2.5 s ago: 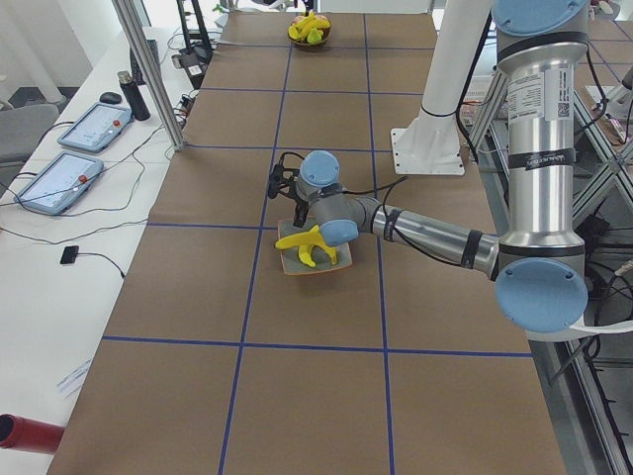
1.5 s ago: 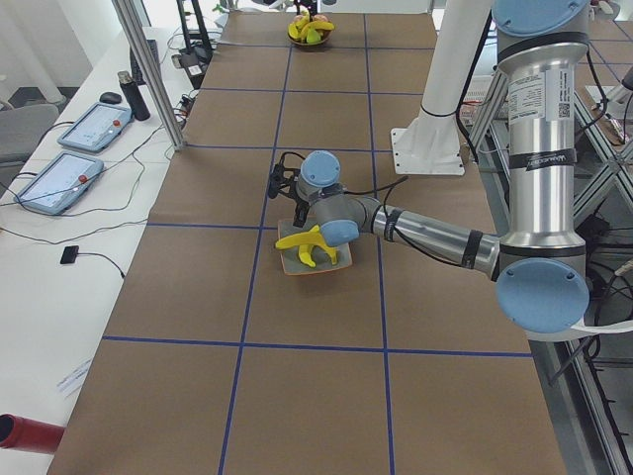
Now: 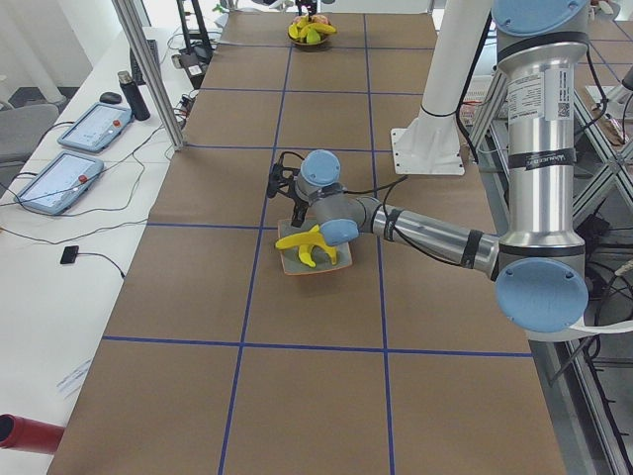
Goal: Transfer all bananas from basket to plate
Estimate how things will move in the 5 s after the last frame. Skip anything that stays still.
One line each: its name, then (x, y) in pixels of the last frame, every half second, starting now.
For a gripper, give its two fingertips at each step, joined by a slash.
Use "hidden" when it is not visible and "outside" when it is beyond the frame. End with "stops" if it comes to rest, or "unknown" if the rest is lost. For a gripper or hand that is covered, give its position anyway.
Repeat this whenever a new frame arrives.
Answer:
yellow banana: (304, 22) (304, 22) (303, 22) (301, 21) (292, 14) (284, 7) (279, 15) (276, 29) (275, 44) (281, 64) (286, 74)
robot's left gripper: (295, 219)/(302, 192) (295, 219)/(302, 192) (295, 219)/(302, 192) (295, 219)/(302, 192) (295, 220)/(302, 192) (295, 220)/(302, 192) (294, 217)/(302, 190) (288, 199)/(297, 172) (282, 152)/(289, 125) (285, 118)/(290, 90) (293, 106)/(299, 78)
robot's right gripper: (309, 22)/(300, 16) (310, 22)/(301, 17) (311, 24)/(303, 19) (308, 23)/(302, 19) (302, 19)/(296, 16) (290, 10)/(285, 7) (279, 14)/(275, 10) (272, 29)/(271, 26) (270, 48)/(272, 47) (274, 67)/(278, 68) (282, 79)/(288, 81)

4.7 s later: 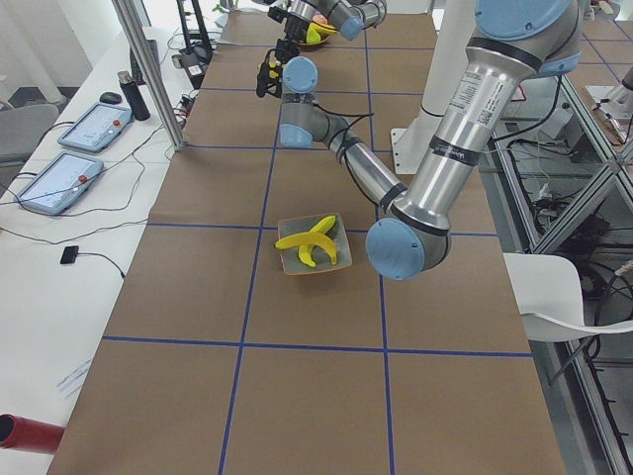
yellow banana: (283, 71) (287, 75) (291, 78) (293, 79) (294, 80) (294, 81) (297, 98) (302, 120) (304, 155) (307, 192) (306, 210)
robot's left gripper: (288, 111)/(293, 83) (296, 104)/(302, 77) (305, 102)/(311, 74) (309, 97)/(315, 73) (311, 88)/(315, 75) (311, 90)/(314, 76) (311, 97)/(314, 83) (319, 125)/(321, 111) (319, 167)/(320, 154) (323, 201)/(321, 188) (318, 217)/(318, 203)
robot's right gripper: (276, 73)/(282, 75) (285, 80)/(290, 83) (289, 80)/(294, 83) (291, 79)/(296, 83) (292, 78)/(297, 82) (294, 74)/(299, 79) (293, 63)/(301, 70) (284, 62)/(290, 65) (279, 54)/(282, 51) (285, 36)/(284, 30) (287, 26)/(285, 21)

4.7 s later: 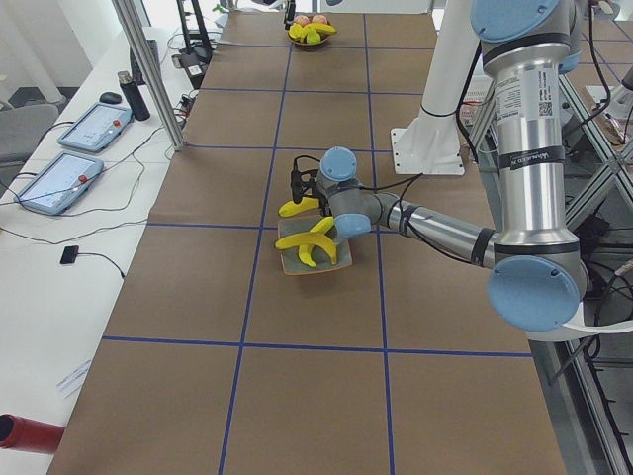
yellow banana: (308, 206) (305, 212) (303, 219) (305, 224) (310, 229) (316, 234) stops
robot's left gripper: (321, 207)/(320, 194) (317, 221)/(318, 208) (314, 228)/(316, 215) (311, 229)/(313, 212) (307, 232)/(312, 207) (305, 223)/(310, 198) (304, 220)/(310, 195) (304, 217)/(310, 191) (304, 213)/(310, 187) stops
robot's right gripper: (286, 30)/(285, 25) (287, 26)/(285, 20) (287, 25)/(285, 19) (286, 25)/(285, 19) (286, 24)/(285, 19) (287, 23)/(285, 17) (293, 21)/(288, 14) (312, 18)/(307, 11) (325, 17)/(323, 7) (324, 19)/(325, 10) (325, 27)/(326, 18)

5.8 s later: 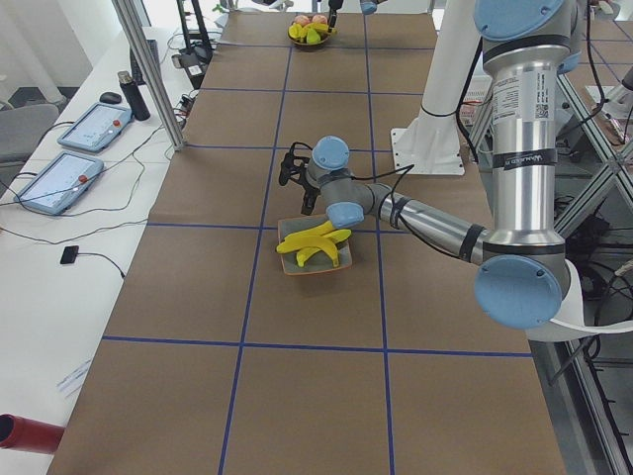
curved yellow banana: (319, 28) (317, 28) (313, 23) (308, 17) (302, 12) (284, 22) (266, 31) (262, 54) (267, 71) (272, 78) (277, 81)
robot's left gripper: (304, 208)/(311, 183) (304, 208)/(311, 182) (304, 207)/(311, 181) (304, 206)/(311, 180) (305, 206)/(311, 180) (305, 206)/(312, 180) (303, 199)/(310, 173) (295, 160)/(299, 133) (292, 128)/(290, 100) (286, 116)/(279, 88) (285, 112)/(276, 84)
robot's right gripper: (329, 32)/(328, 23) (328, 32)/(327, 26) (325, 32)/(325, 27) (323, 25)/(322, 20) (314, 15)/(313, 10) (294, 15)/(293, 11) (279, 35)/(275, 32) (274, 60)/(269, 57) (282, 80)/(278, 78) (293, 92)/(289, 89) (297, 97)/(293, 94)

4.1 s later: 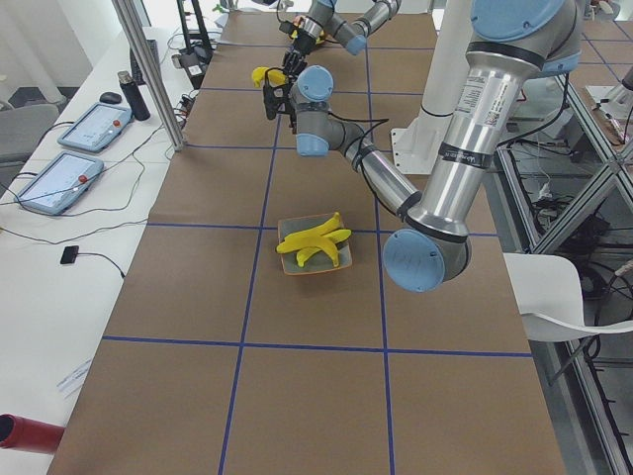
curved yellow banana: (268, 75) (273, 78) (278, 82) (282, 84) (284, 85) (285, 85) stops
robot's left gripper: (291, 125)/(286, 96) (286, 116)/(278, 88) (285, 110)/(275, 83) (284, 108)/(273, 81) (285, 107)/(275, 80) (286, 104)/(275, 77) (285, 103)/(275, 77) (283, 100)/(276, 81) stops
robot's right gripper: (286, 84)/(281, 81) (295, 94)/(291, 91) (298, 99)/(294, 95) (303, 103)/(299, 99) (306, 105)/(302, 100) (306, 106)/(302, 101) (308, 106)/(304, 102) (309, 106)/(305, 102) (309, 105)/(305, 100) (317, 102)/(307, 94) (308, 97)/(299, 89)

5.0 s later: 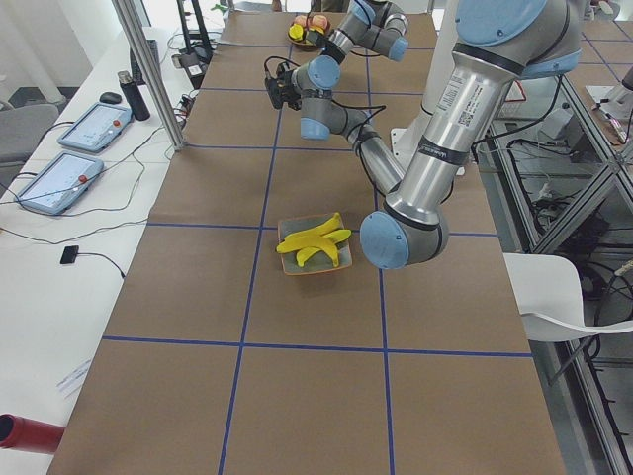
curved yellow banana: (290, 85) (295, 98) (301, 119) (307, 157) (313, 191) (315, 206) (317, 221) (318, 227) (318, 230) (318, 230) hidden
robot's left gripper: (283, 97)/(278, 85) (283, 106)/(279, 93) (299, 130)/(295, 117) (307, 161)/(304, 148) (306, 193)/(304, 179) (302, 216)/(300, 203) (302, 224)/(300, 210) (297, 226)/(294, 209) (295, 228)/(292, 206) (296, 228)/(292, 202) (288, 234)/(289, 207)
robot's right gripper: (309, 97)/(300, 90) (286, 77)/(280, 70) (276, 54)/(269, 45) (281, 33)/(271, 24) (286, 22)/(276, 13) (286, 14)/(275, 6) stops

